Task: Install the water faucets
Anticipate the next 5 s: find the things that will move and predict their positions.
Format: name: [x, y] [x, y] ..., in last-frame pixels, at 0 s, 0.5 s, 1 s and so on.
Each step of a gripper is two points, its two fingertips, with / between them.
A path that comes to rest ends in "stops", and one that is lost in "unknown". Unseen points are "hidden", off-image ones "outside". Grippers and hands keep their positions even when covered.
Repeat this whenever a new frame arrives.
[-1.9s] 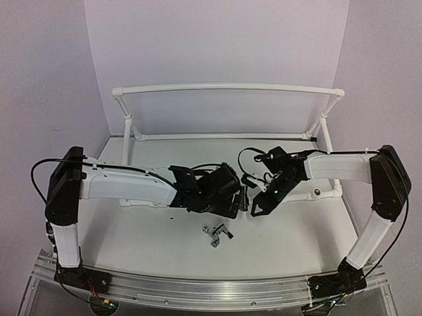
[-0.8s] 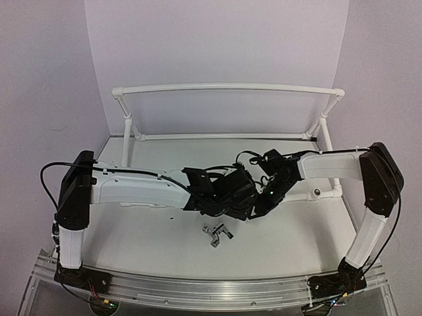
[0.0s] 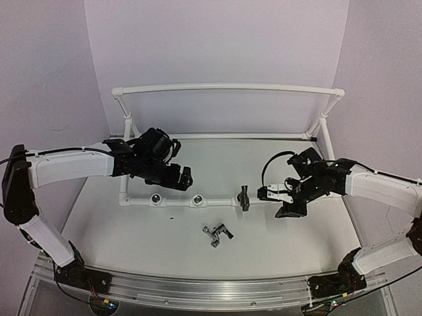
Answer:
dark metal faucet: [243, 198] [243, 198] [243, 198] [243, 198] [243, 196] [242, 193] [242, 190] [241, 188] [241, 187] [241, 187] [244, 187]
robot's left gripper: [167, 180]/[192, 184] [165, 192]/[182, 205] [170, 197]/[181, 206] [173, 199]/[182, 206] [174, 199]/[182, 204] stops
robot's right gripper: [273, 219]/[272, 206] [256, 218]/[254, 211] [249, 217]/[248, 216] [240, 216]/[240, 216] [225, 201]/[225, 201] [222, 186]/[222, 186] [226, 186]/[226, 186] [224, 199]/[224, 189] [212, 182]/[213, 181] [225, 187]/[225, 187] [229, 188]/[229, 185]

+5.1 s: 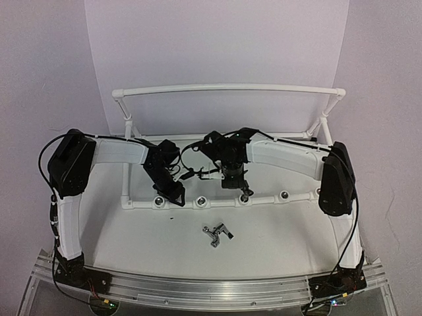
robot's right gripper: [229, 188]/[229, 184] [225, 186]/[225, 182] [233, 197]/[232, 193] [230, 189]/[229, 173] [268, 212]/[247, 187] [259, 207]/[235, 193] [250, 200]/[233, 192] [244, 199]/[233, 191] [243, 201]/[233, 191] [243, 201]/[233, 191] [245, 210]/[229, 188]

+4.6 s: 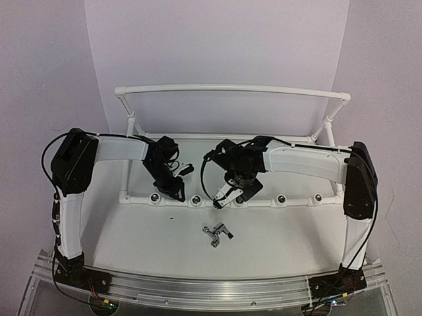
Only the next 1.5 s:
robot's left gripper: [179, 199]/[184, 201] [179, 199]/[186, 202] [173, 198]/[190, 204] [156, 141]/[177, 146]
robot's right gripper: [242, 202]/[233, 191] [245, 210]/[228, 188] [243, 207]/[224, 181] [239, 154]/[241, 122]

